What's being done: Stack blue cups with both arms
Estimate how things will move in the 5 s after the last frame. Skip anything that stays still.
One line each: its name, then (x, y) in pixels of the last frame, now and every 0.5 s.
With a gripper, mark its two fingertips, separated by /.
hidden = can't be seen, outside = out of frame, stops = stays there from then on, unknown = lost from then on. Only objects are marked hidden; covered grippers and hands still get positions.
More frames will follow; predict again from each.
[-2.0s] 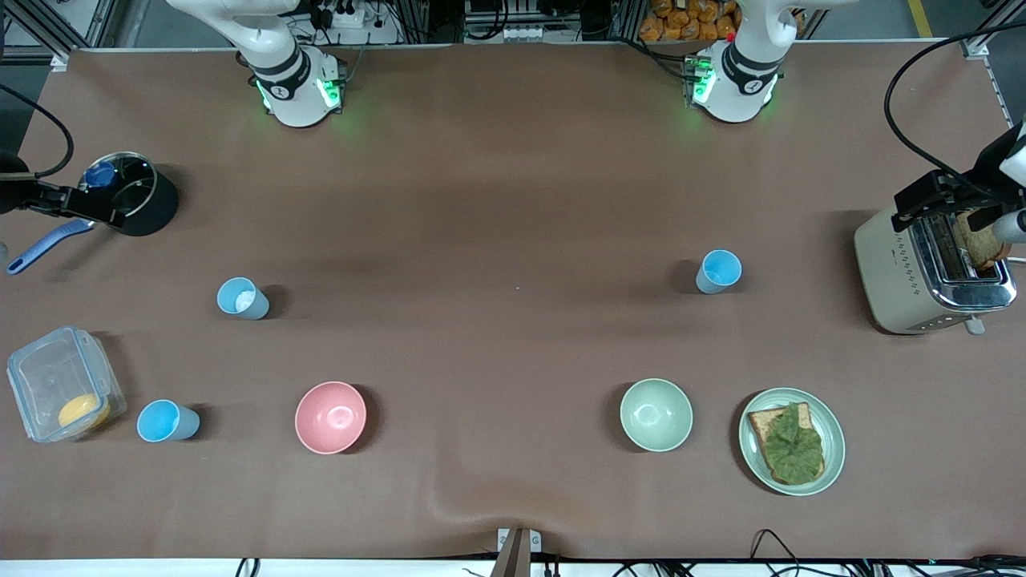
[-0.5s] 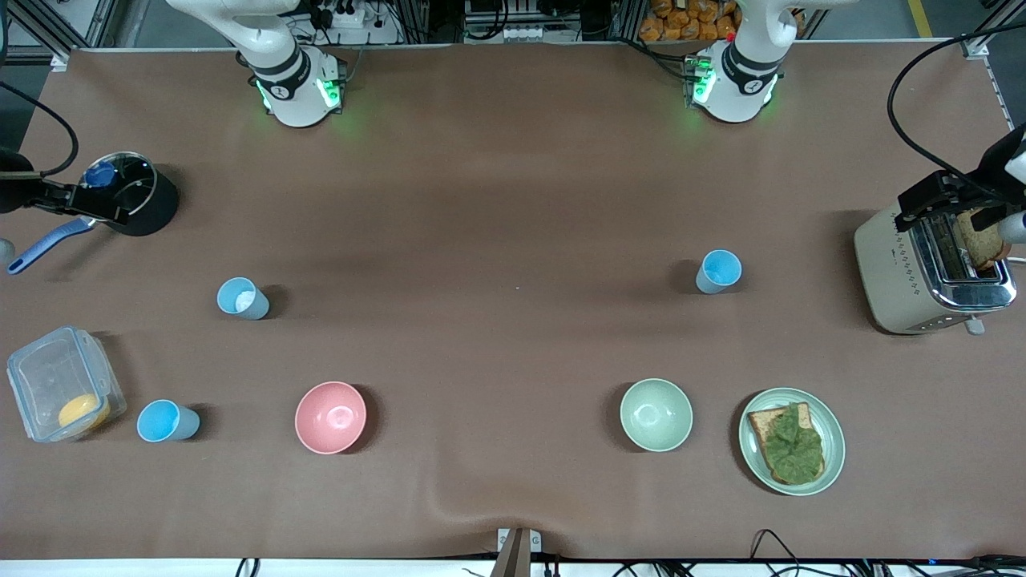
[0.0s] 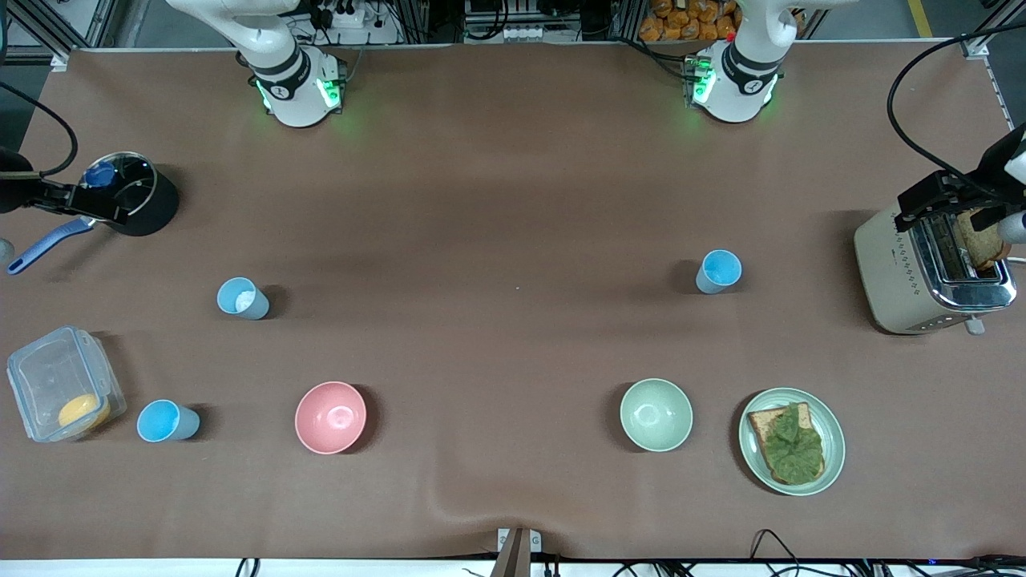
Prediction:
robot's right gripper: (66, 208)/(124, 217) (66, 208)/(124, 217) (65, 207)/(123, 217) (66, 206)/(124, 216) (66, 205)/(124, 216) (66, 210)/(124, 221) (74, 216)/(131, 226) (129, 259)/(179, 269) (177, 277)/(221, 283) (195, 285)/(236, 291) (209, 286)/(239, 291)

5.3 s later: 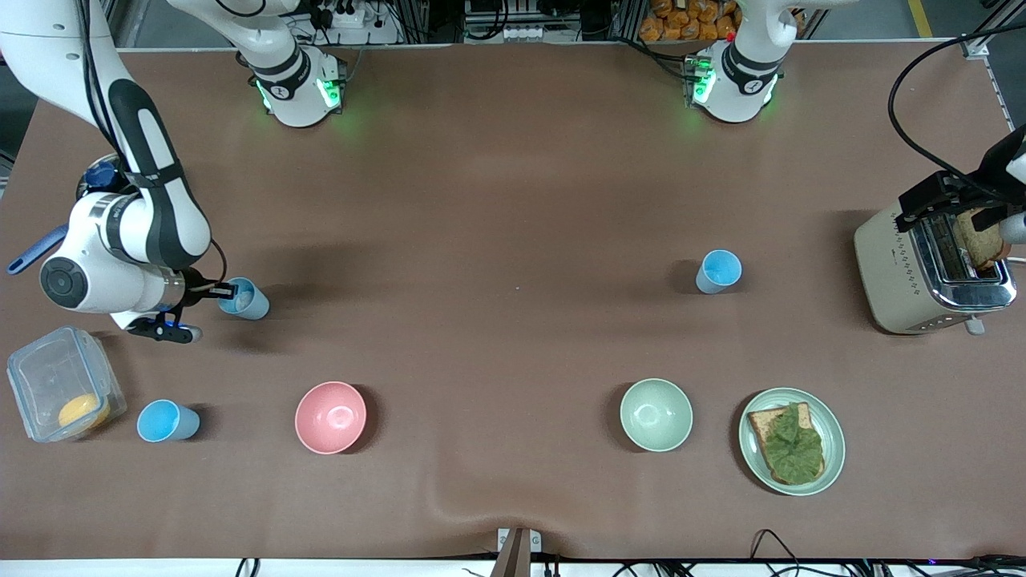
pale blue cup: (242, 298) (263, 293) (364, 286) (469, 278) (520, 270) (538, 262) stops
robot's left gripper: (903, 226)/(974, 223) (902, 226)/(974, 223) (899, 226)/(970, 224) (901, 228)/(972, 226) (901, 231)/(973, 228) (901, 238)/(973, 236) (902, 238)/(973, 236) (902, 239)/(973, 236) (902, 239)/(973, 236) (892, 238)/(962, 237) (849, 240)/(913, 244)
robot's right gripper: (223, 287)/(234, 289) (242, 287)/(244, 287) (329, 286)/(330, 286) (461, 272)/(462, 272) (505, 259)/(506, 259) (525, 252)/(526, 252) (518, 258)/(537, 263) (418, 271)/(463, 283) (259, 294)/(308, 302) (143, 293)/(199, 297) (90, 241)/(152, 246)

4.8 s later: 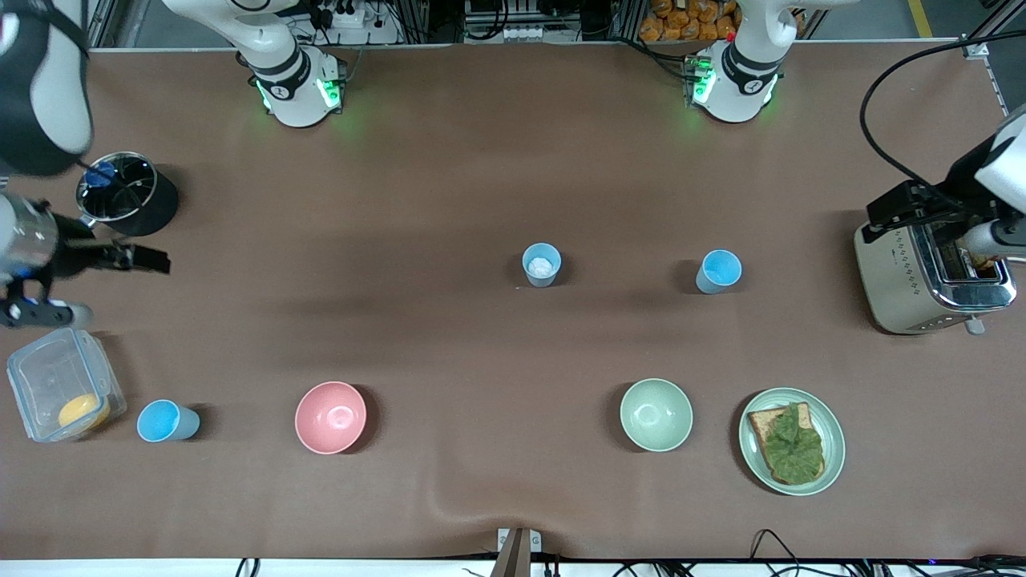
bright blue cup: (718, 271) (718, 271) (718, 271) (718, 271) (718, 271) (718, 271) (719, 272) (718, 277) (670, 264) (571, 229) (549, 230)
robot's left gripper: (868, 237)/(935, 239) (804, 248)/(862, 252) (778, 251)/(833, 255) (702, 268)/(750, 270) (681, 275)/(724, 277) (686, 269)/(726, 270) (703, 271)/(714, 271) (715, 269)/(716, 269) (657, 260)/(658, 260) (548, 212)/(549, 212) (518, 214)/(519, 215)
robot's right gripper: (105, 263)/(166, 267) (68, 217)/(131, 224) stops

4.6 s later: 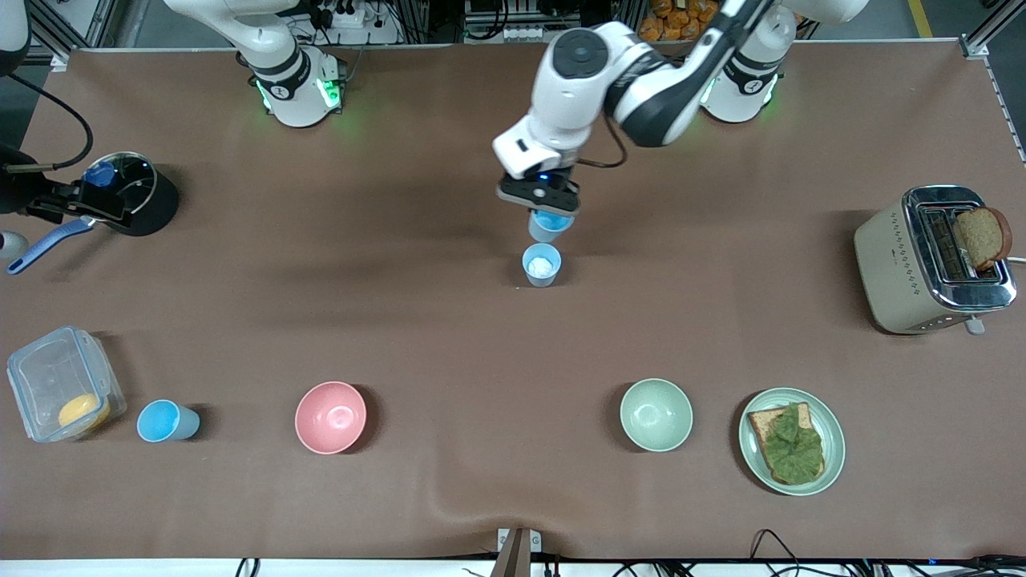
bright blue cup: (550, 221) (549, 232) (547, 242) (545, 250) stops
robot's left gripper: (534, 206)/(535, 206) (519, 217)/(520, 217) (526, 226)/(527, 226) (530, 233)/(531, 233) (527, 238)/(528, 238) (522, 243)/(540, 247) (564, 278)/(600, 282) (724, 254)/(783, 254) (825, 203)/(886, 199) (862, 181)/(925, 177) (867, 183)/(933, 179)

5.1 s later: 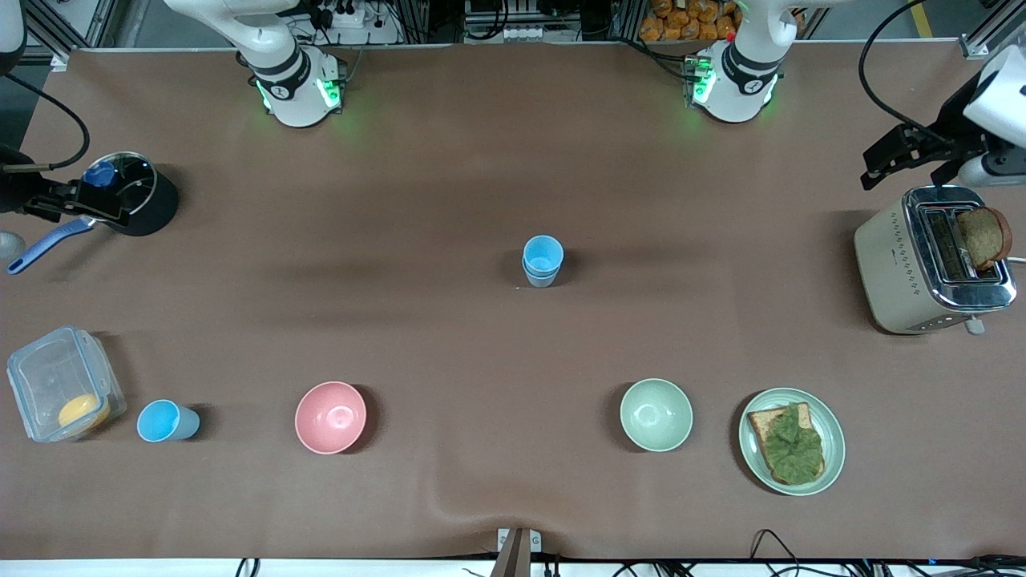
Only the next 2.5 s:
robot's left gripper: (867, 184)/(933, 180) (869, 233)/(934, 228) (880, 228)/(948, 223) stops

